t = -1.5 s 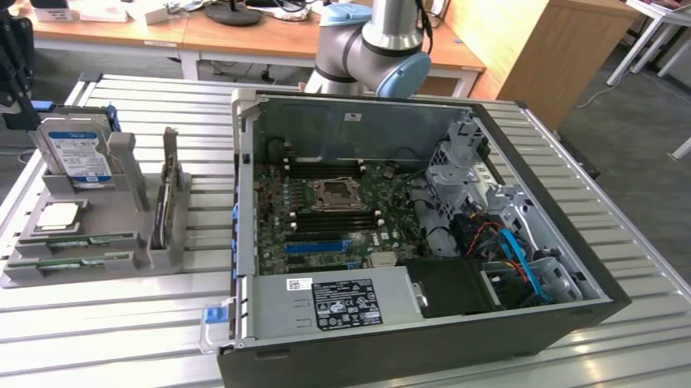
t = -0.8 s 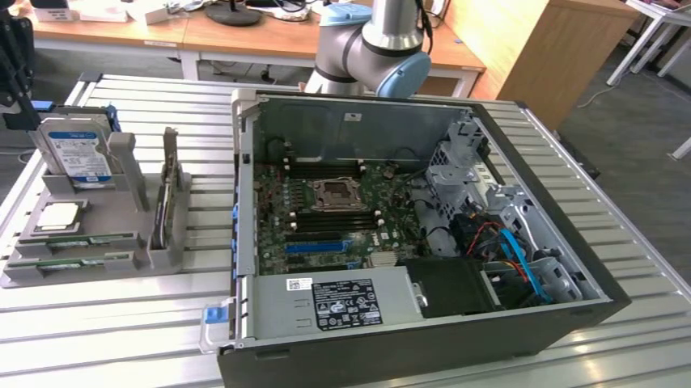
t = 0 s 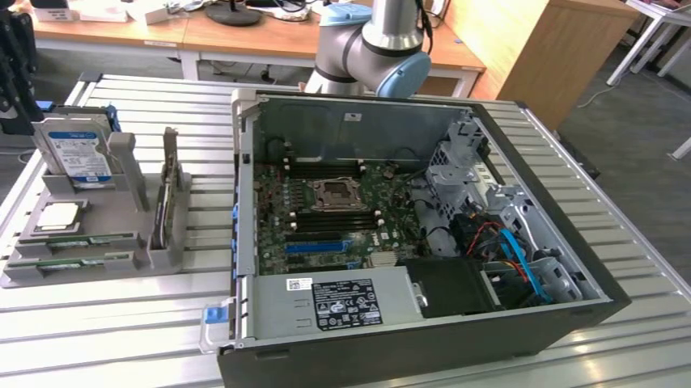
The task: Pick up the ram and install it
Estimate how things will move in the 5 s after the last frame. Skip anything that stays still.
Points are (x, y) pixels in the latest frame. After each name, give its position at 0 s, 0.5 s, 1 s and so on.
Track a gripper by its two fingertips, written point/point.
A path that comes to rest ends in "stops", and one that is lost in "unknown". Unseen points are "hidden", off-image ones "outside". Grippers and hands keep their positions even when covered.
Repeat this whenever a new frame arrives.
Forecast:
black two-finger robot gripper: (19, 134)/(35, 122) (20, 134)/(35, 123) (20, 135)/(35, 123) (21, 136)/(36, 124) (22, 138)/(37, 126) (23, 140)/(38, 127) (24, 142)/(39, 129) (25, 145)/(40, 132) (26, 147)/(42, 134) stops

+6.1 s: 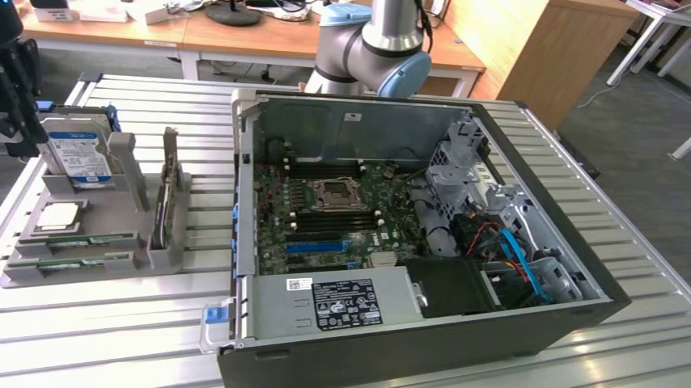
black two-finger robot gripper: (25, 156)/(40, 142) (22, 160)/(37, 145) (21, 161)/(37, 147) (21, 162)/(37, 147) (23, 165)/(38, 150) (25, 167)/(40, 153) (27, 170)/(42, 156) (27, 171)/(43, 157) (28, 172)/(43, 158) (29, 174)/(44, 160) (31, 178)/(46, 164)

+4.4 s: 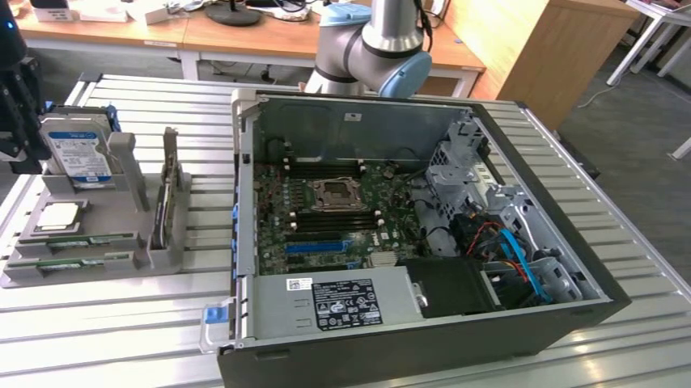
black two-finger robot gripper: (28, 174)/(43, 160) (30, 177)/(46, 163) (33, 182)/(48, 167) (36, 186)/(50, 171) (39, 190)/(52, 175) (41, 194)/(54, 179) (43, 197)/(56, 182) (46, 201)/(58, 186) (48, 205)/(60, 190) (49, 207)/(62, 192) (51, 210)/(64, 195)

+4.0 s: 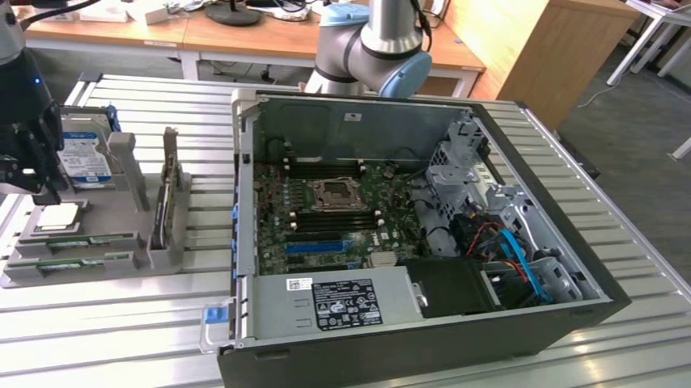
black two-finger robot gripper: (48, 205)/(60, 190) (49, 207)/(62, 192) (51, 210)/(64, 195) (53, 213)/(65, 198) (55, 216)/(67, 200) (55, 217)/(67, 202) (55, 219)/(66, 203) (53, 223)/(64, 208) (50, 229)/(62, 213) (48, 233)/(60, 218) (47, 237)/(58, 221)

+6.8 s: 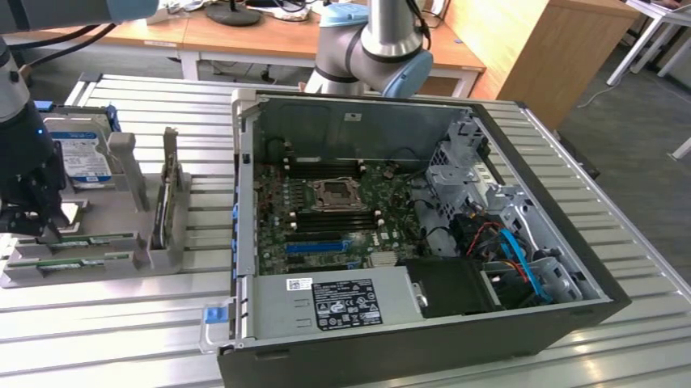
black two-finger robot gripper: (50, 242)/(62, 226) (51, 245)/(63, 229) (54, 248)/(65, 232) (56, 251)/(66, 235) (57, 253)/(68, 237) (59, 255)/(69, 239) (60, 258)/(70, 241) (62, 259)/(71, 243) (62, 261)/(72, 245) stops

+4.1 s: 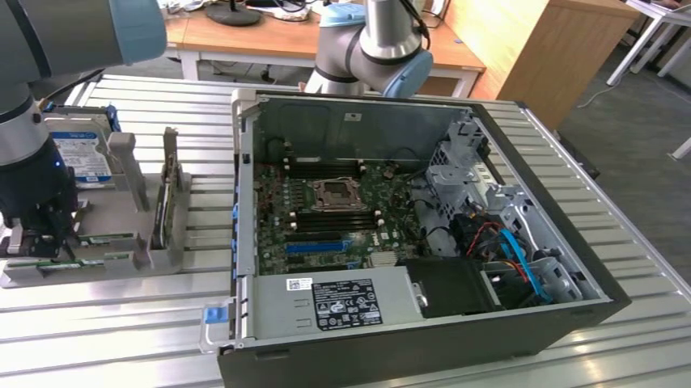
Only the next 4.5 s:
black two-finger robot gripper: (63, 262)/(72, 246) (64, 263)/(73, 247) (65, 265)/(74, 249) (66, 266)/(75, 250) (67, 268)/(75, 252) (69, 268)/(77, 252) (71, 268)/(79, 252) (73, 268)/(80, 252) stops

